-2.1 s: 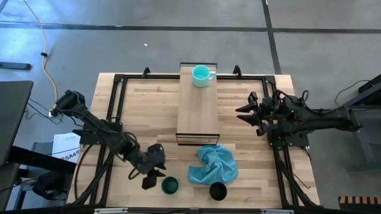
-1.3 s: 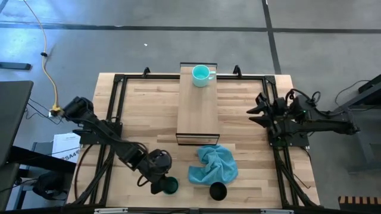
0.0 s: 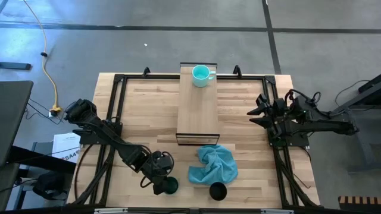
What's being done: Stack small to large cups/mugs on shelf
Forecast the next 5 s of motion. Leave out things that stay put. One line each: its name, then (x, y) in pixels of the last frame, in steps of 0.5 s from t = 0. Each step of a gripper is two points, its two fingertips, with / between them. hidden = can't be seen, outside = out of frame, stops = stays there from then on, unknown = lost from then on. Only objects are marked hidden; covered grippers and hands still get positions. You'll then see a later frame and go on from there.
dark green cup: (170, 185) (170, 185) (170, 185) (172, 185) (173, 185) (174, 183) (175, 179) (175, 174) (177, 168) (179, 161) (180, 149)
robot's left gripper: (169, 175)/(170, 181) (169, 176)/(170, 179) (170, 177)/(170, 177) (172, 177)/(172, 177) (173, 178)/(173, 178) (173, 175)/(173, 175) (173, 169)/(173, 169) (173, 165)/(173, 165) (176, 160)/(176, 160) (176, 151)/(176, 151) (169, 139)/(169, 139)

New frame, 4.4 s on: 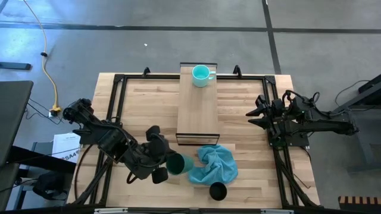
dark green cup: (179, 164) (180, 151) (180, 138) (180, 125) (184, 115) (188, 104) (191, 93) (193, 94) (195, 95) (196, 96) (197, 97)
robot's left gripper: (177, 153)/(177, 153) (171, 142)/(171, 142) (172, 127)/(172, 127) (177, 115)/(177, 115) (184, 100)/(184, 100) (184, 88)/(184, 88) (187, 84)/(187, 84) (193, 86)/(193, 86) (193, 86)/(193, 86) (193, 86)/(193, 86) (194, 89)/(194, 89)

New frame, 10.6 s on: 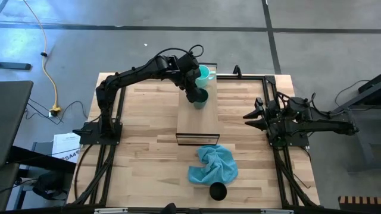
robot's left gripper: (196, 89)/(197, 91) (195, 87)/(198, 92) (195, 87)/(198, 92) (195, 83)/(198, 88) (195, 73)/(198, 78) (186, 77)/(187, 84) (175, 86)/(172, 94) (171, 92)/(170, 102) (157, 86)/(156, 96) (146, 92)/(144, 101) (145, 105)/(143, 113)
robot's right gripper: (244, 123)/(243, 118) (244, 123)/(243, 118) (244, 123)/(243, 118) (244, 123)/(243, 118) (244, 123)/(243, 118) (243, 118)/(242, 114) (246, 115)/(244, 110) (243, 115)/(242, 110) (243, 115)/(241, 111) (244, 114)/(242, 109) (244, 119)/(242, 114)

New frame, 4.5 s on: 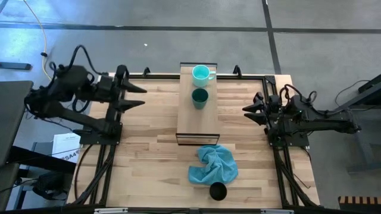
robot's left gripper: (147, 91)/(145, 100) (144, 103)/(142, 112) (151, 113)/(149, 120) (145, 114)/(143, 120) (145, 114)/(143, 121) (146, 115)/(144, 122) (146, 117)/(144, 123) (146, 120)/(143, 126) stops
robot's right gripper: (244, 114)/(242, 110) (245, 118)/(243, 113) (242, 141)/(238, 136) (246, 156)/(241, 152) (238, 167)/(235, 163) (230, 177)/(228, 173) (224, 183)/(224, 178) (223, 188)/(224, 184) (225, 194)/(226, 190) (225, 187)/(227, 183) (221, 183)/(223, 178)

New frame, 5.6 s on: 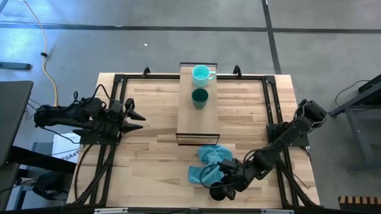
tall black cup: (218, 191) (216, 192) (213, 194) (212, 188) (211, 170) (209, 151) (206, 129) (203, 119) stops
robot's right gripper: (219, 187)/(221, 183) (219, 185)/(219, 184) (219, 185)/(219, 185) (219, 178)/(219, 178) (219, 160)/(219, 160) (217, 140)/(217, 140) (215, 119)/(215, 119) (212, 108)/(212, 108) (207, 110)/(207, 110) stops

